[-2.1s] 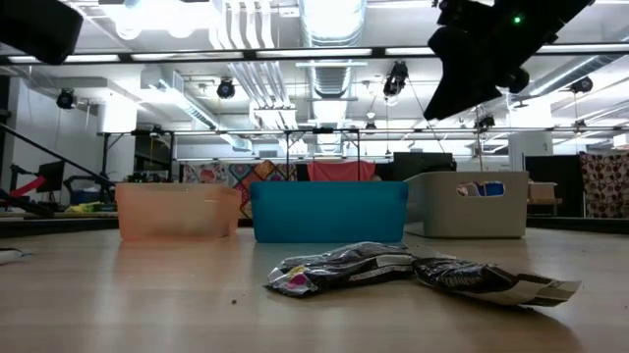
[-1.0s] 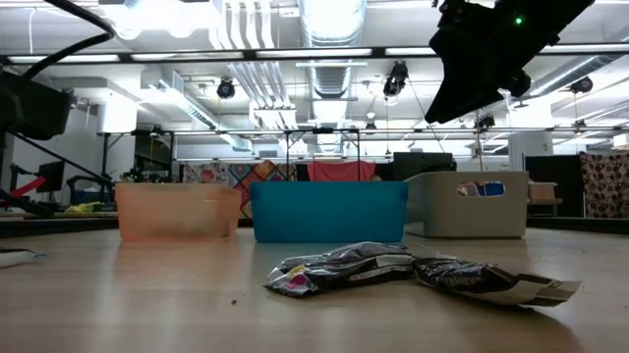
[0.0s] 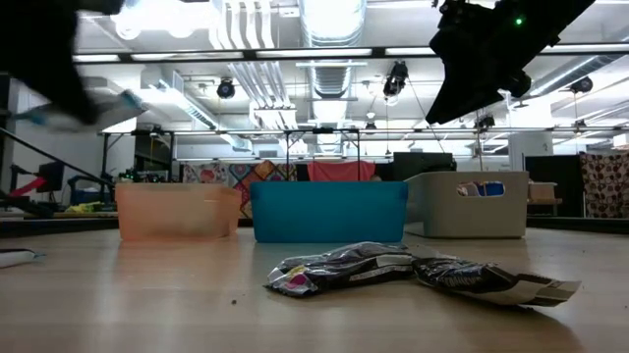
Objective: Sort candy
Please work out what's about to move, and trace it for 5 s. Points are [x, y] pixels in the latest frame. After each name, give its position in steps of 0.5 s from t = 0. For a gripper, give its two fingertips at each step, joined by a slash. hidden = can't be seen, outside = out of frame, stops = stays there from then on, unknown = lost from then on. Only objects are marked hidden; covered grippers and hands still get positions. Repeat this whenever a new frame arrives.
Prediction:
white and blue candy bar: [81, 111] [165, 119] [188, 149] hidden hidden hidden hidden hidden hidden hidden hidden
robot's left gripper: [87, 127]/[88, 126] [181, 122]/[182, 122] [182, 159]/[183, 159] [199, 164]/[200, 164] [198, 169]/[201, 172] [208, 122]/[212, 122] [229, 69]/[231, 65] [240, 82]/[243, 79] [247, 90]/[250, 88] [253, 88]/[257, 87] [255, 86]/[259, 85]
robot's right gripper: [431, 120]/[439, 120] [431, 120]/[439, 120] [431, 119]/[438, 120] [430, 119]/[437, 120] [430, 119]/[437, 120] [435, 127]/[440, 128] [449, 128]/[452, 133] [465, 62]/[465, 72] [578, 32]/[580, 48] outside outside

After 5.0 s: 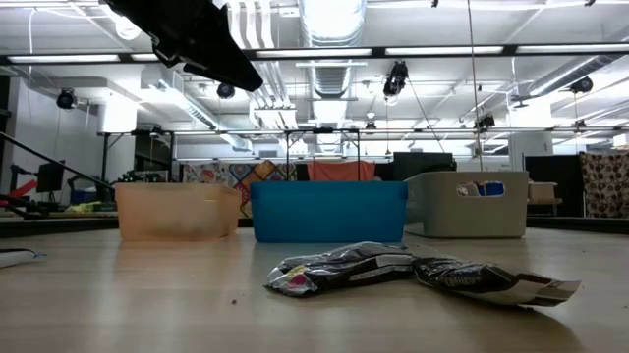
red candy packet: hidden hidden hidden hidden hidden [610, 238] [574, 242] [537, 246] [530, 247] stops
robot's left gripper: [255, 86]/[259, 85] [255, 87]/[260, 85] [256, 86]/[261, 83] [256, 86]/[261, 83] [257, 85]/[262, 82] [260, 80]/[266, 76] [268, 101]/[274, 99] [289, 122]/[295, 121] [361, 105]/[363, 104] [436, 137]/[437, 137] [461, 193]/[461, 193]
robot's right gripper: outside outside outside outside outside outside [621, 246]/[621, 246] [477, 173]/[477, 173] [531, 161]/[531, 161] [541, 158]/[541, 158] [570, 202]/[574, 206]

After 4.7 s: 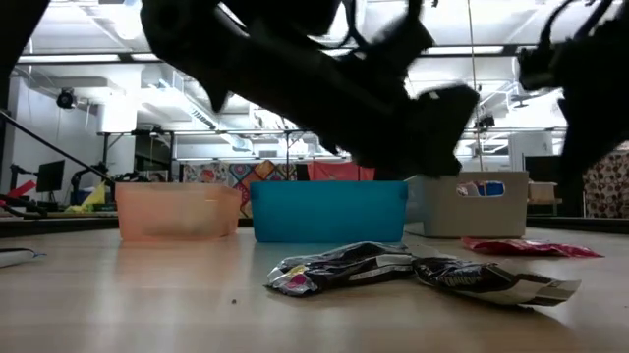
red candy packet: [530, 247] [530, 247] [533, 247] [525, 240] [518, 232] [502, 200] [471, 121] [450, 87] [453, 148] hidden hidden
robot's left gripper: [453, 165]/[453, 165] [482, 212]/[482, 212] [482, 221]/[482, 221] [468, 240]/[468, 240] [465, 257]/[465, 257] [458, 234]/[458, 234] [445, 114]/[445, 114] [325, 84]/[325, 84] [258, 78]/[258, 78] [255, 86]/[255, 86] [92, 102]/[92, 102]
robot's right gripper: [560, 178]/[560, 179] [576, 220]/[582, 231] [555, 227]/[572, 250] [529, 220]/[545, 248] [510, 227]/[519, 245] [503, 214]/[503, 215] [475, 132]/[475, 133] [436, 72]/[436, 73] [463, 152]/[464, 152] [456, 148]/[462, 148] [437, 97]/[441, 101]

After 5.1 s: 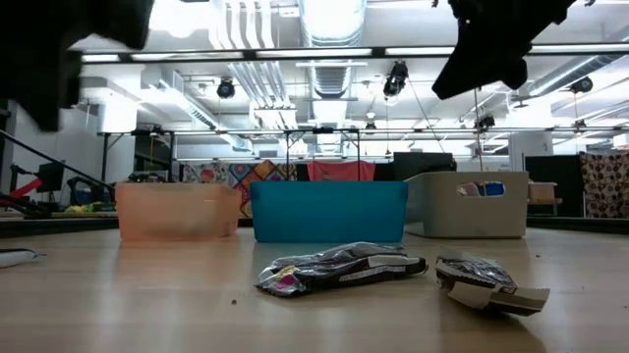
robot's left gripper: [55, 125]/[55, 125] outside outside outside [1, 260]/outside [66, 202]/[64, 203] [49, 161]/[38, 163] [17, 163]/outside [5, 223]/outside outside outside
robot's right gripper: [436, 91]/[440, 96] [434, 96]/[438, 100] [434, 101]/[437, 105] [434, 102]/[438, 106] [434, 102]/[438, 106] [436, 107]/[440, 111] [441, 114]/[445, 117] [437, 108]/[441, 112] stops

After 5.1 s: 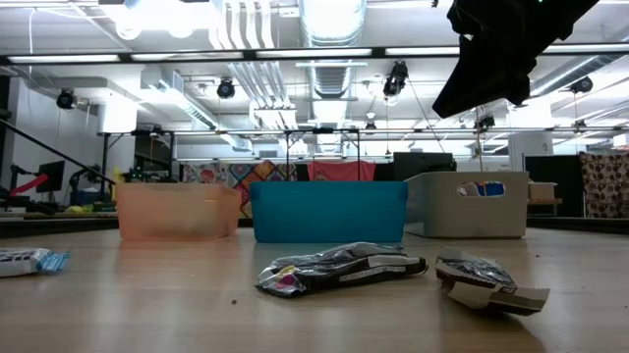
white and blue candy bar: [22, 262] [41, 200] [138, 120] hidden hidden hidden hidden hidden hidden hidden hidden
robot's left gripper: outside [35, 204]/[25, 204] [157, 110]/[160, 106] [190, 123]/[195, 124] [186, 157]/[191, 159] [192, 151]/[197, 153] [194, 149]/[204, 151] [203, 136]/[215, 137] [191, 61]/[194, 52] [177, 66]/[177, 59] [190, 62]/[191, 57]
robot's right gripper: [437, 110]/[441, 114] [437, 110]/[441, 114] [434, 106]/[438, 111] [434, 106]/[438, 111] [434, 106]/[438, 111] [434, 107]/[438, 111] [434, 107]/[438, 111] [435, 105]/[438, 110] [419, 103]/[415, 109] [369, 75]/[359, 87] [349, 193]/[329, 186]

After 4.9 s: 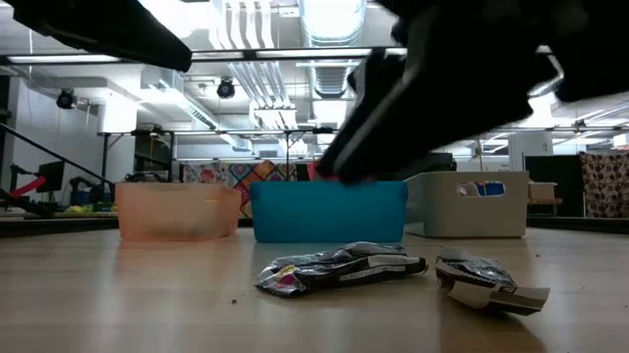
shiny dark brown candy packet: [339, 269] [339, 269] [340, 267] [341, 262] [309, 152] [309, 134] hidden hidden hidden hidden hidden
robot's left gripper: [189, 64]/[190, 59] [190, 61]/[191, 56] [190, 61]/[192, 56] [191, 60]/[193, 55] [196, 27]/[200, 19] outside [181, 0]/outside [168, 18]/[160, 11] outside outside outside
robot's right gripper: [344, 167]/[327, 166] [360, 285]/[338, 261] [362, 296]/[343, 278] [351, 287]/[345, 280] [312, 157]/[309, 158] [295, 118]/[297, 119] [317, 178]/[322, 178] [320, 162]/[329, 165] [352, 108]/[354, 119] [396, 27]/[404, 35] [425, 36]/[432, 46]

